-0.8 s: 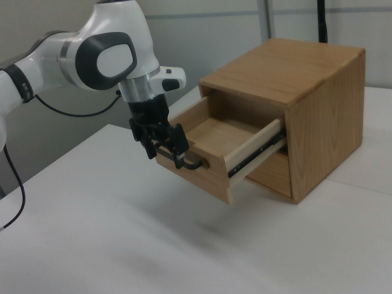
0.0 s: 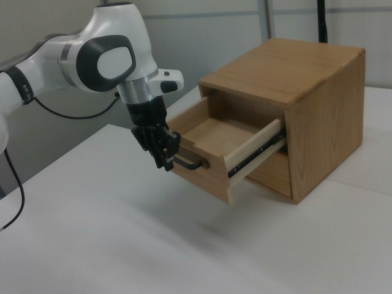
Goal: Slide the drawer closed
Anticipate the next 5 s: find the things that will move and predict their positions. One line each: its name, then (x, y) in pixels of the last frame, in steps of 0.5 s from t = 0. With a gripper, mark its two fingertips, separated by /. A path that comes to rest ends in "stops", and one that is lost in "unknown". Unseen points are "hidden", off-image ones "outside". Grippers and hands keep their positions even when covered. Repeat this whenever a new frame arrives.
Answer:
wooden drawer with black handle: (221, 143) (221, 143) (233, 134) (247, 122) (262, 110) (268, 105) stops
gripper: (171, 168)/(162, 166) (169, 174)/(169, 174) (181, 177)/(181, 177) (203, 160)/(203, 160) (228, 137)/(228, 137) (240, 126)/(239, 125) (240, 126)/(240, 126) (223, 168)/(222, 168) (193, 168)/(192, 168) (179, 166)/(163, 162) (185, 164)/(157, 156)

